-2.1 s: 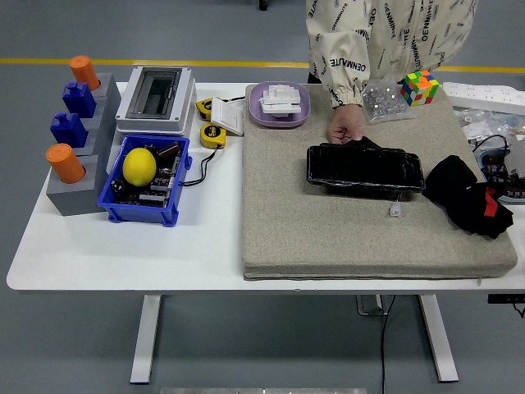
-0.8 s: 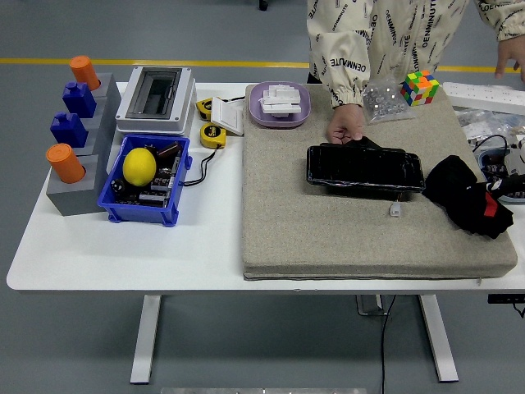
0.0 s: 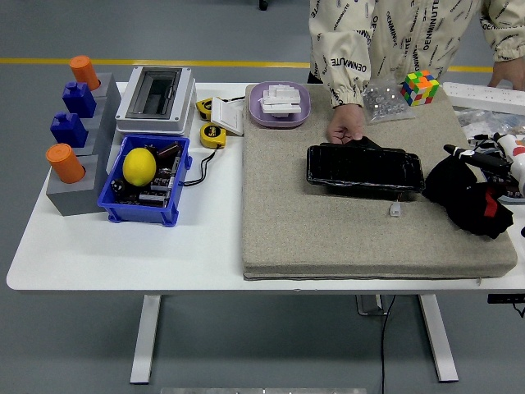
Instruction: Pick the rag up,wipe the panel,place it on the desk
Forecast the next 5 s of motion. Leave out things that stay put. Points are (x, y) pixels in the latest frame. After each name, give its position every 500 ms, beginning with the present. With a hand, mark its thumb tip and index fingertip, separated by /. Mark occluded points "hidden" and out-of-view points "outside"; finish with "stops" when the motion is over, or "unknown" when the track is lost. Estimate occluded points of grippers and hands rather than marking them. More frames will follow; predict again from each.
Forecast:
right robot hand: (445, 148)/(475, 138) (434, 161)/(465, 145) (426, 180)/(461, 161) (426, 189)/(463, 168) (433, 199)/(469, 174) (438, 204)/(472, 178) (434, 203)/(468, 181) (434, 202)/(469, 182) (436, 201)/(471, 185) (437, 198)/(472, 183) (445, 191)/(474, 173)

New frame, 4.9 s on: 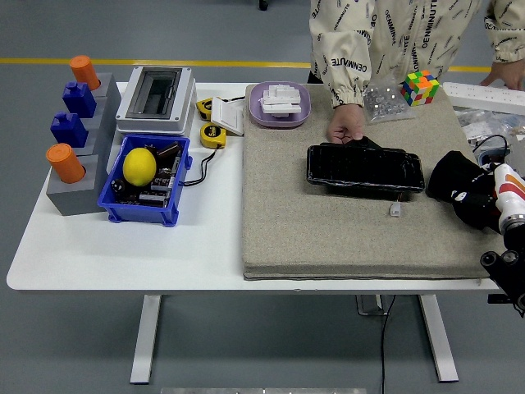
black rag: (469, 190) (472, 173) (444, 153) (422, 168) (431, 174) (431, 173) (408, 171) (370, 173) (333, 180) (326, 186) (343, 184)
right robot hand: (445, 194)/(473, 176) (448, 179)/(477, 159) (421, 160)/(451, 139) (397, 174)/(425, 154) (405, 180)/(433, 160) (405, 178)/(433, 159) (381, 177)/(408, 157) (343, 181)/(370, 156) (308, 191)/(332, 163) (303, 197)/(325, 167) (320, 194)/(343, 166)

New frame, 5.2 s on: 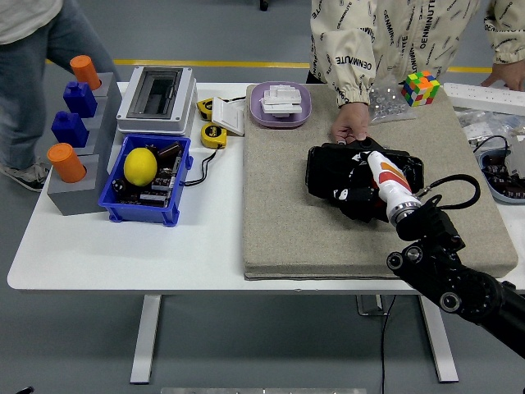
black rag: (349, 184) (392, 181) (439, 192) (453, 195) (450, 192) (430, 184) (398, 179) (380, 174) (391, 165) (412, 164) (427, 169)
glossy black panel: (366, 172) (367, 172) (372, 173) (373, 173) (374, 173) (369, 173) (366, 174) (366, 174) (367, 174) (371, 176) (375, 178)
right robot hand: (326, 192)/(350, 166) (369, 188)/(396, 165) (412, 195)/(442, 173) (427, 197)/(457, 175) (424, 195)/(454, 173) (404, 188)/(434, 166) (371, 185)/(401, 162) (354, 183)/(381, 157) (368, 175)/(393, 146) (391, 173)/(416, 144) (405, 177)/(431, 149)
human hand (patterned sleeve) on the left: (361, 140)/(349, 144) (363, 140)/(350, 144) (368, 139)/(353, 143) (368, 139)/(354, 143) (368, 140)/(354, 144) (366, 141)/(352, 144) (364, 141)/(350, 145) (364, 142)/(350, 145) (364, 142)/(351, 146) (366, 145)/(353, 149) (368, 148)/(355, 152)
human hand (bead bracelet) on the left: outside outside (281, 118)/(274, 150) (333, 155)/(316, 179) (332, 155)/(316, 180) (297, 154)/(293, 181) (261, 149)/(266, 177) (253, 146)/(259, 172) (291, 143)/(284, 177) (320, 148)/(308, 179) (281, 118)/(275, 140)
human hand (bare arm) on the right: outside outside outside outside outside (245, 2)/(251, 7) (257, 8)/(262, 13) (267, 14)/(272, 19) (263, 12)/(268, 17) (255, 8)/(261, 12) (250, 11)/(255, 15)

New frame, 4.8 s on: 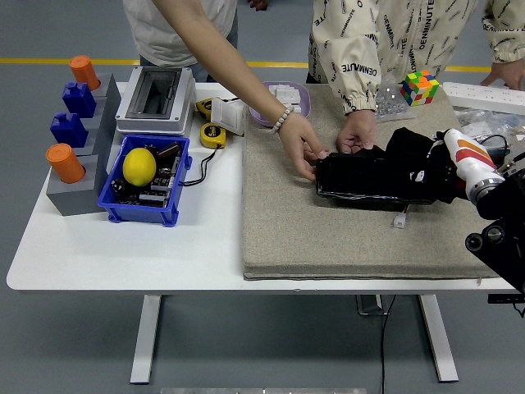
black rag: (424, 167) (431, 173) (412, 174) (374, 174) (333, 180) (336, 181) (385, 178) (437, 179) (452, 180) (423, 173) (370, 174)
right robot hand: (403, 175)/(428, 146) (409, 181)/(436, 153) (387, 183)/(413, 155) (349, 184)/(373, 155) (308, 193)/(330, 161) (312, 192)/(334, 162) (360, 185)/(386, 159) (411, 184)/(439, 160) (426, 185)/(455, 160) (398, 181)/(425, 154) (346, 185)/(369, 156)
human hand (bead bracelet) on the left: (325, 156)/(314, 179) (215, 62)/(217, 80) outside outside outside outside outside outside outside outside outside
human hand (bare arm) on the right: (251, 6)/(257, 10) (249, 18)/(253, 23) (231, 33)/(238, 40) (103, 23)/(113, 29) outside outside outside outside outside outside outside

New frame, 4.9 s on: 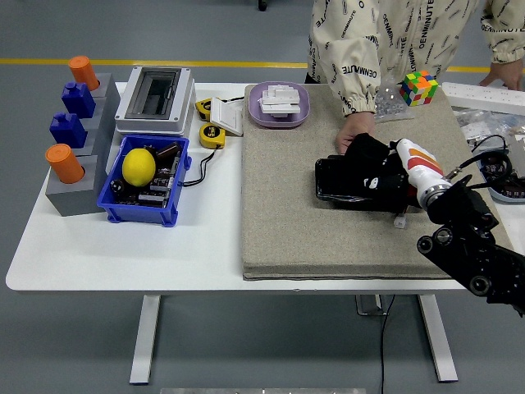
black rag: (381, 172) (326, 182) (321, 181) (376, 176) (436, 182) (466, 187) (465, 186) (446, 181) (421, 174) (384, 172) (340, 173)
right robot hand: (357, 182)/(381, 154) (300, 196)/(320, 163) (296, 195)/(316, 163) (351, 187)/(374, 158) (410, 189)/(437, 164) (439, 193)/(468, 167) (438, 193)/(465, 166) (419, 190)/(444, 162) (394, 184)/(418, 155) (358, 183)/(381, 153) (315, 187)/(335, 154)

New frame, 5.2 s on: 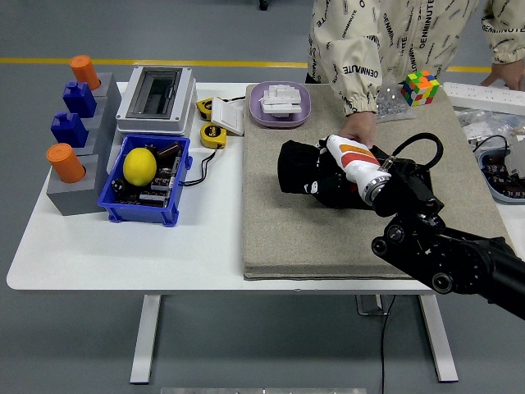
black rag: (322, 173) (336, 175) (381, 176) (430, 185) (478, 191) (491, 181) (491, 172) (493, 169) (491, 166) (487, 165) (482, 168)
right robot hand: (298, 188)/(316, 154) (311, 188)/(331, 155) (354, 187)/(377, 157) (403, 194)/(427, 167) (453, 198)/(479, 170) (467, 189)/(497, 160) (466, 177)/(500, 151) (468, 169)/(505, 150) (467, 166)/(504, 147) (465, 160)/(503, 145) (463, 162)/(502, 146)

